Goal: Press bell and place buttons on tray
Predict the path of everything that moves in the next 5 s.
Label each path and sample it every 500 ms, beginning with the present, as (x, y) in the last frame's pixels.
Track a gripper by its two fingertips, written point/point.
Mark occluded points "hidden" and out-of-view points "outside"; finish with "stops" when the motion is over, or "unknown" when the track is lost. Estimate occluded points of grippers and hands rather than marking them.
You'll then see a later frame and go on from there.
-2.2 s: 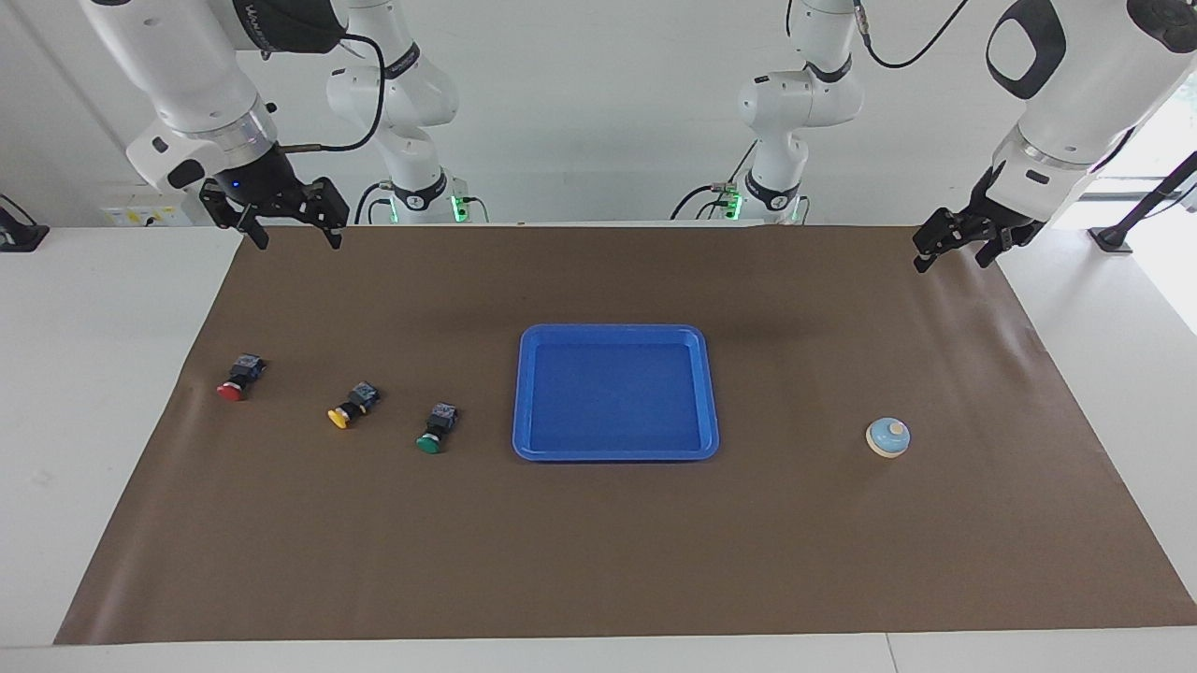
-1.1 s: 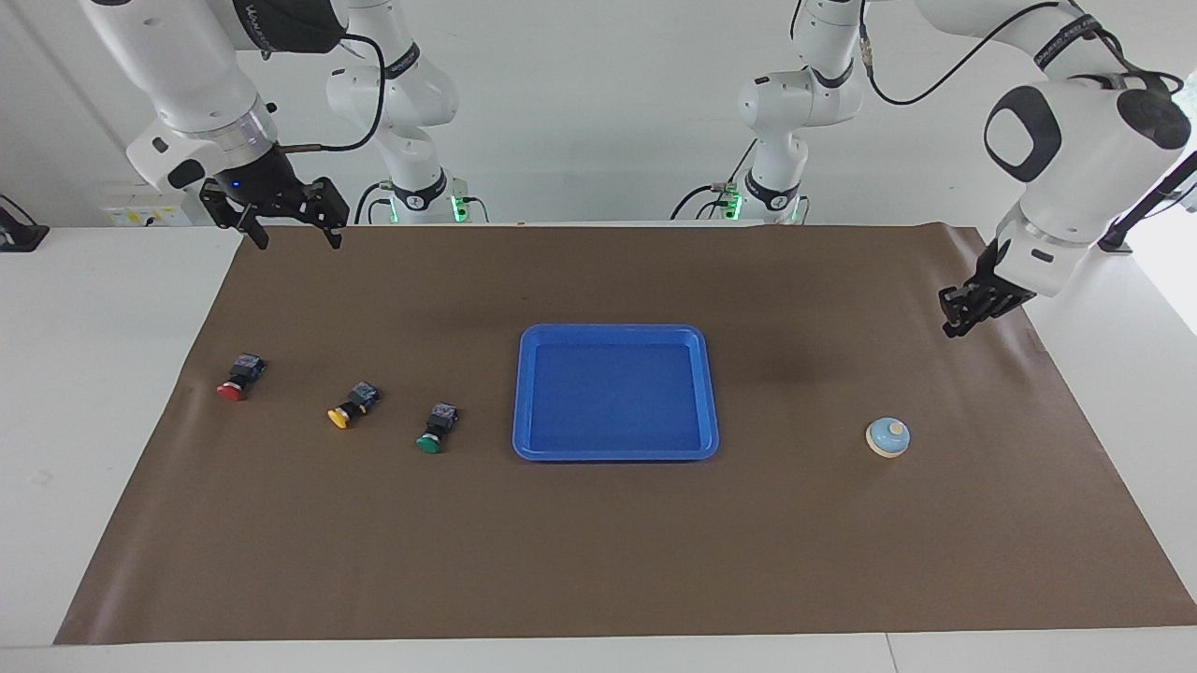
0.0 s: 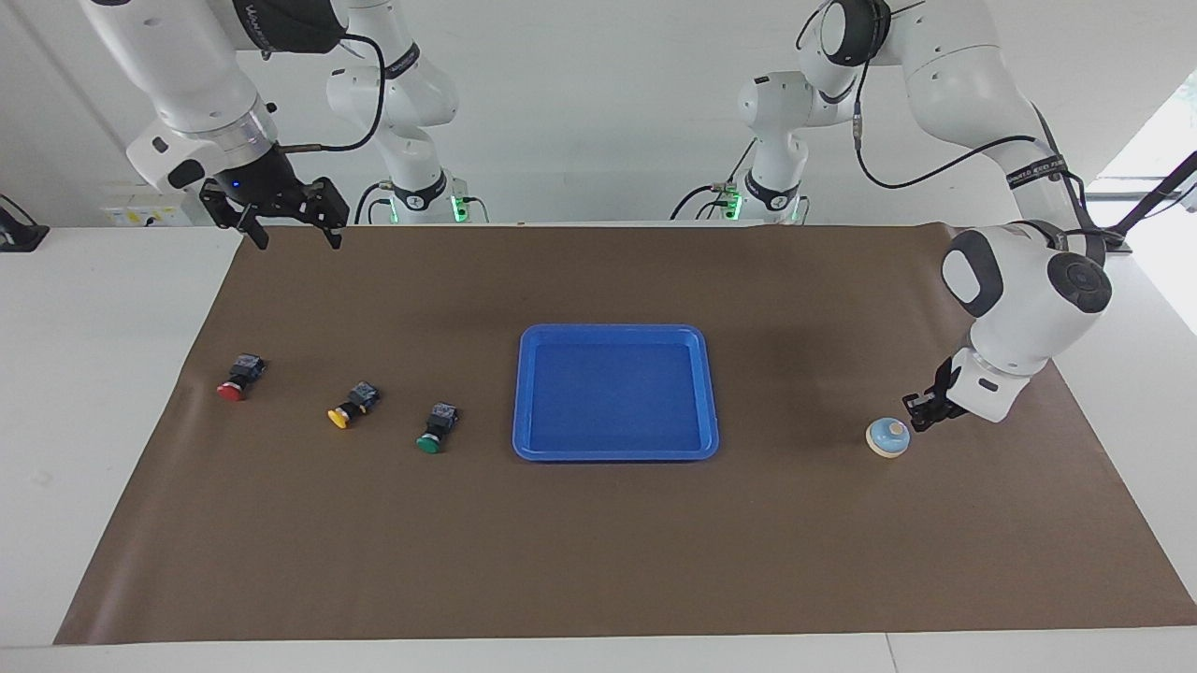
robot's left gripper: (924, 425)/(925, 425) (910, 427)/(910, 427) (905, 429)/(905, 429) (926, 409)/(929, 408) (949, 295)/(995, 287) (940, 254)/(995, 245) (933, 263)/(987, 255) stops
robot's right gripper: (267, 243)/(335, 243) (267, 243)/(335, 243) (267, 243)/(335, 243) (267, 243)/(335, 242) (274, 232)/(340, 232) (271, 231)/(337, 232) (271, 256)/(337, 257) (355, 321)/(413, 326) (414, 385)/(464, 395) (418, 405)/(464, 418) (423, 414)/(457, 423)

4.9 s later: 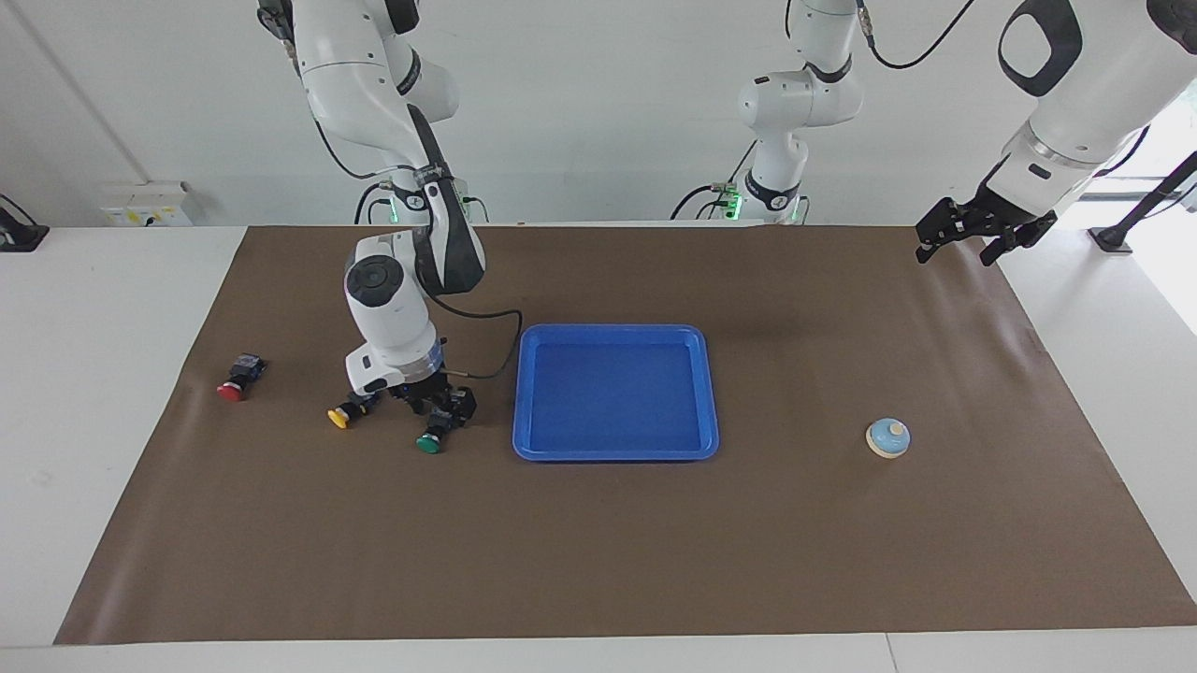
green push button: (438, 428) (436, 428) (475, 410) (542, 397) (559, 409) stops
robot's right gripper: (421, 412)/(460, 423) (431, 417)/(452, 423) (474, 395)/(498, 399) (555, 387)/(578, 389) (549, 402)/(571, 404) (529, 388)/(573, 396) (440, 376)/(492, 393) (347, 389)/(396, 410) (334, 391)/(378, 413) stops

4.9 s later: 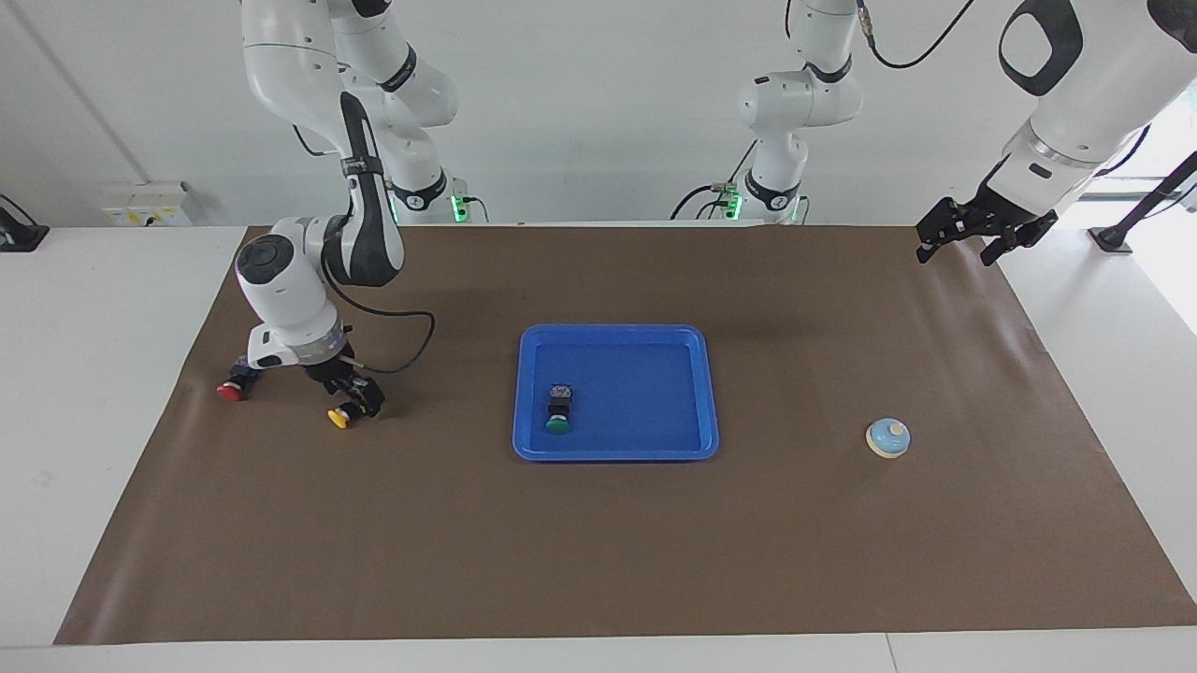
yellow push button: (353, 406) (355, 403) (408, 396) (490, 383) (578, 376) (607, 380) stops
robot's right gripper: (335, 393)/(371, 412) (352, 403)/(368, 411) (385, 399)/(406, 406) (510, 378)/(533, 381) (599, 372)/(621, 372) (599, 384)/(620, 382) (592, 383)/(622, 382) (504, 385)/(556, 393) (360, 381)/(415, 393) (235, 376)/(287, 390) (195, 363)/(241, 377)

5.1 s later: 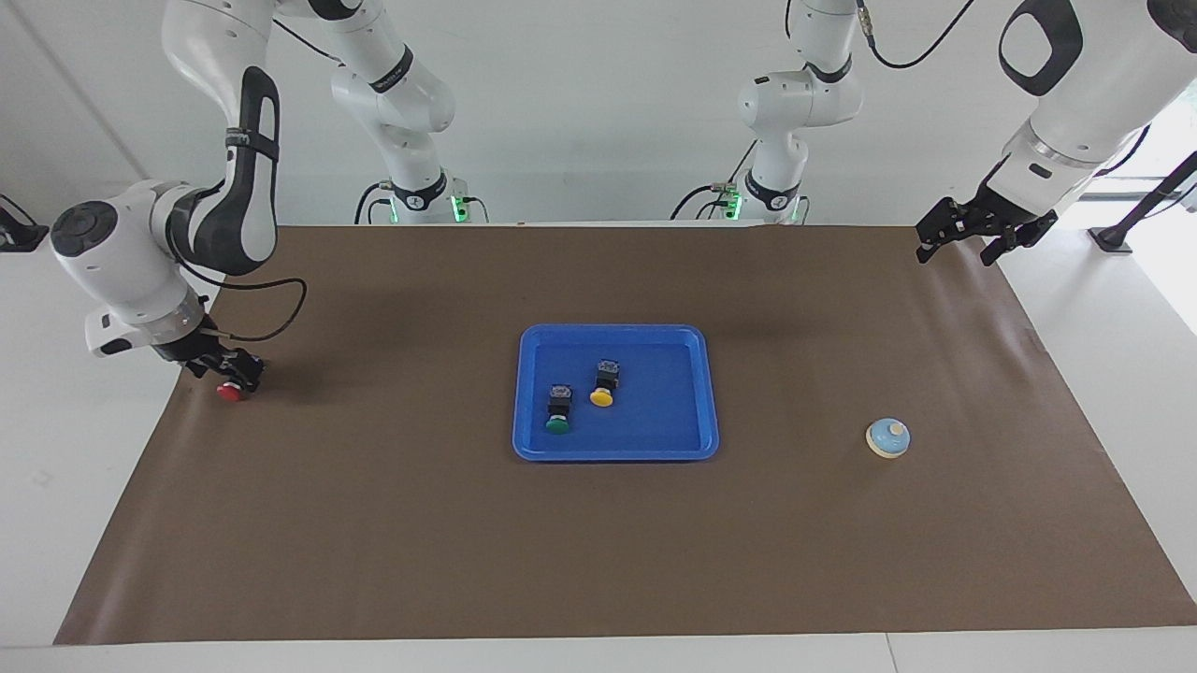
red push button: (239, 378) (239, 378) (239, 378) (257, 384) (275, 391) (355, 391) (505, 385) (589, 389) (635, 387) (649, 388) (658, 385)
robot's right gripper: (196, 361)/(241, 375) (208, 363)/(254, 376) (216, 363)/(261, 375) (229, 369)/(249, 375) (243, 379)/(265, 382) (346, 389)/(369, 393) (501, 375)/(525, 379) (599, 382)/(621, 387) (625, 380)/(647, 384) (644, 380)/(666, 382) (645, 378)/(673, 381)

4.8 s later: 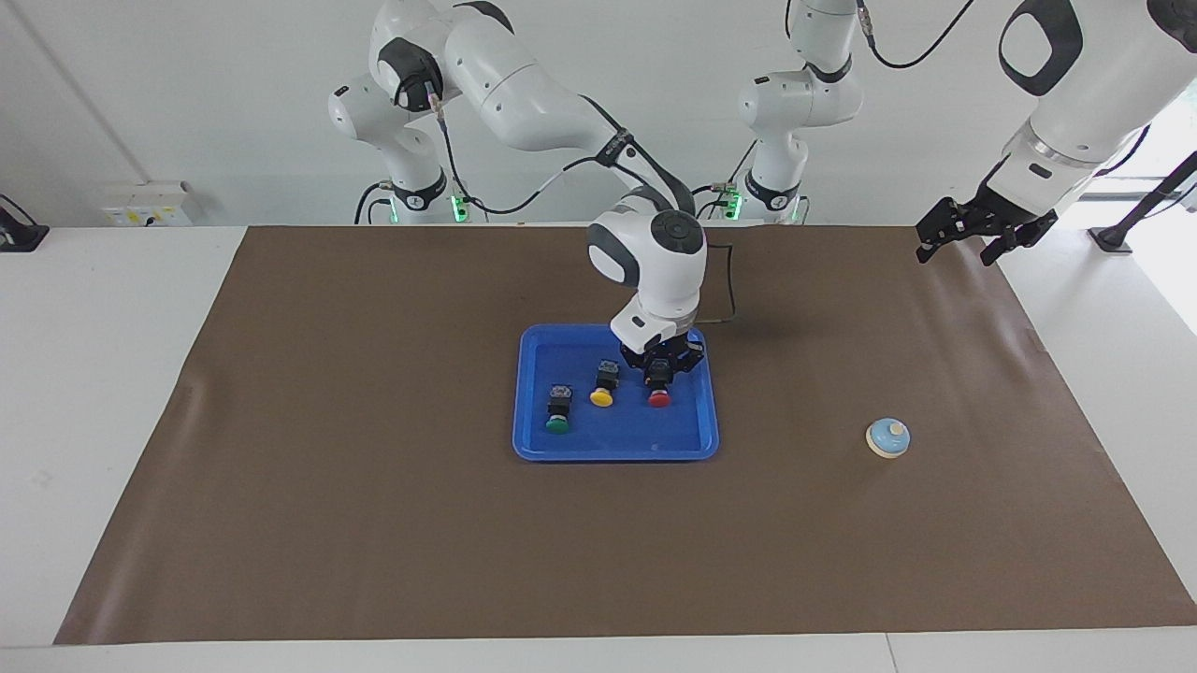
robot's left gripper: (928, 255)/(988, 256) (928, 255)/(988, 256) (928, 255)/(988, 256) (928, 255)/(988, 256) (928, 255)/(988, 256) (928, 255)/(988, 256) (923, 258)/(984, 259) (928, 260)/(988, 260) (938, 275)/(998, 274) (942, 368)/(952, 367) (936, 412)/(937, 412)
robot's right gripper: (648, 379)/(669, 381) (628, 372)/(678, 380) (538, 374)/(592, 390) (377, 357)/(439, 365) (274, 314)/(340, 317) (266, 244)/(332, 247) (252, 252)/(317, 256) stops

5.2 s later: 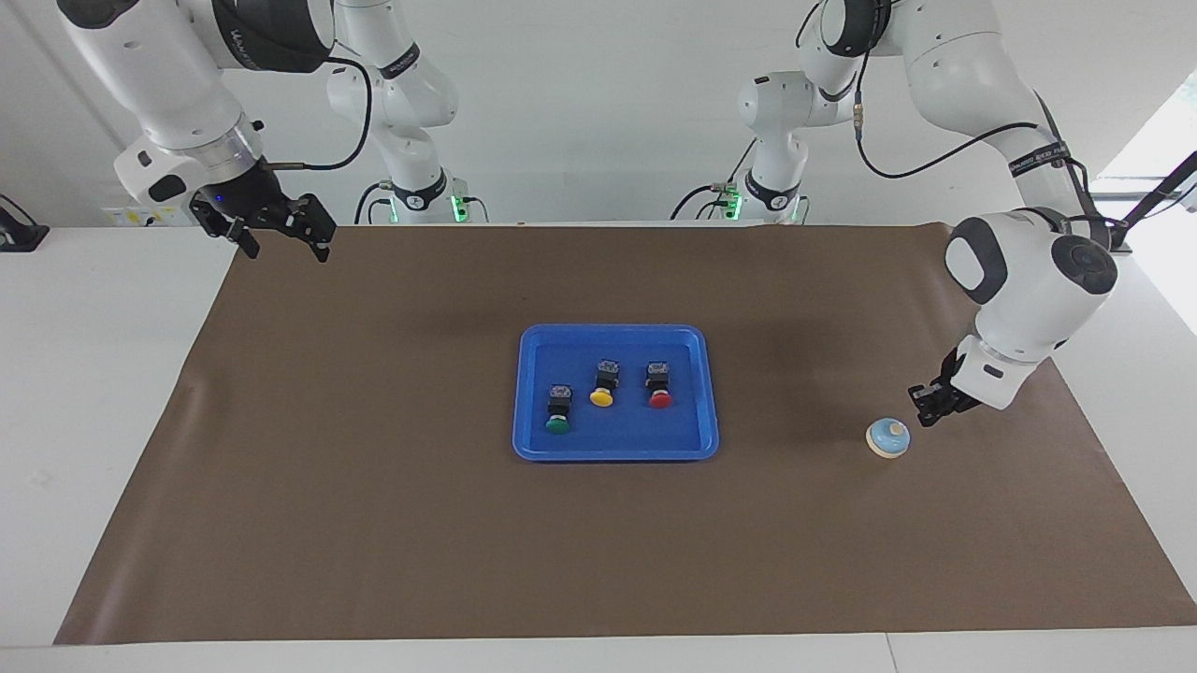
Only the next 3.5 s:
robot's left gripper: (929, 424)/(930, 423) (920, 430)/(921, 430) (909, 430)/(910, 430) (909, 436)/(909, 436) (954, 370)/(974, 366) (954, 279)/(1010, 269) (944, 269)/(1000, 260) (943, 266)/(999, 257)

